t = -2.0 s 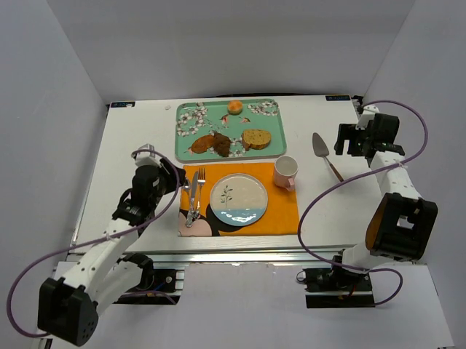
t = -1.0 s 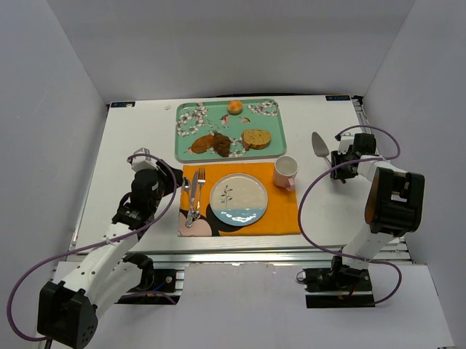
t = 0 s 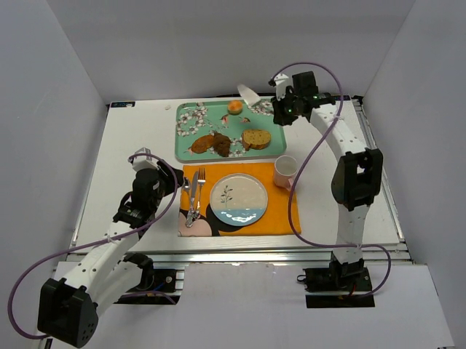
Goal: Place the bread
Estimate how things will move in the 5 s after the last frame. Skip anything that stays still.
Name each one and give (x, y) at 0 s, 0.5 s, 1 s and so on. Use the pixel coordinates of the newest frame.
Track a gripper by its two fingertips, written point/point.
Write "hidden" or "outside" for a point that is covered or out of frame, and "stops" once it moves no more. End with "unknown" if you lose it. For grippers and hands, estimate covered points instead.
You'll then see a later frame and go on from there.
small round bread roll: (234, 107) (234, 107) (234, 107) (237, 107) (245, 106) (261, 106) (268, 106) stops
metal cake server with wooden handle: (260, 100) (247, 109) (235, 119) (231, 123) (242, 121) (257, 121) (264, 122) (265, 123) (268, 121) (269, 123) (271, 122)
robot's right gripper: (274, 121)/(276, 120) (241, 128)/(243, 129) (224, 132)/(226, 134) (225, 134)/(227, 136) (233, 131)/(234, 133) (246, 129)/(248, 131) (258, 130)/(259, 132) (261, 134)/(262, 135) (265, 133)/(266, 134) (267, 136)/(269, 138) (269, 136)/(271, 137)

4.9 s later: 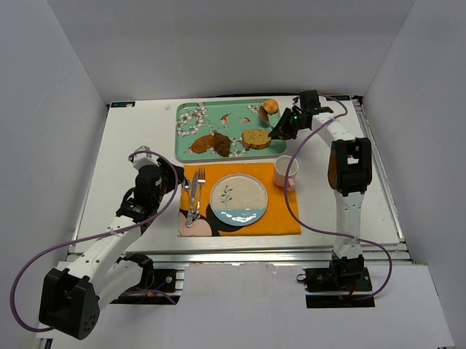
robot's right gripper: (270, 136)/(272, 137) (272, 137)/(274, 138) (274, 137)/(276, 138) (277, 137)/(279, 138) (280, 137)/(282, 138) (282, 139)/(284, 139) stops

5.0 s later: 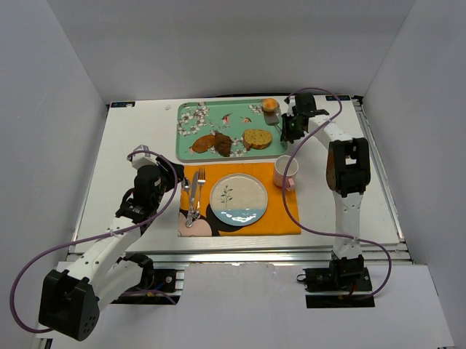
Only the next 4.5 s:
small round bread roll: (270, 105) (270, 99) (264, 87) (253, 96) (248, 136) (243, 170) (239, 195) (240, 201) (244, 198) (244, 198)
metal cake server with wooden handle: (277, 124) (278, 118) (275, 108) (268, 118) (267, 154) (265, 183) (263, 196) (273, 176) (302, 131) (321, 152)
robot's left gripper: (173, 171)/(182, 166) (173, 171)/(182, 165) (173, 170)/(182, 164) (174, 170)/(182, 165) (172, 172)/(181, 166) (174, 173)/(183, 168) (174, 175)/(183, 170) (176, 175)/(184, 170) (185, 172)/(189, 170) (200, 180)/(210, 177)
robot's right gripper: (282, 140)/(285, 140) (284, 137)/(287, 136) (285, 124)/(288, 123) (281, 140)/(283, 139) (290, 178)/(292, 175) (291, 201)/(293, 199) (294, 204)/(294, 201) (297, 183)/(298, 180) (330, 153)/(333, 151) (331, 173)/(333, 173)

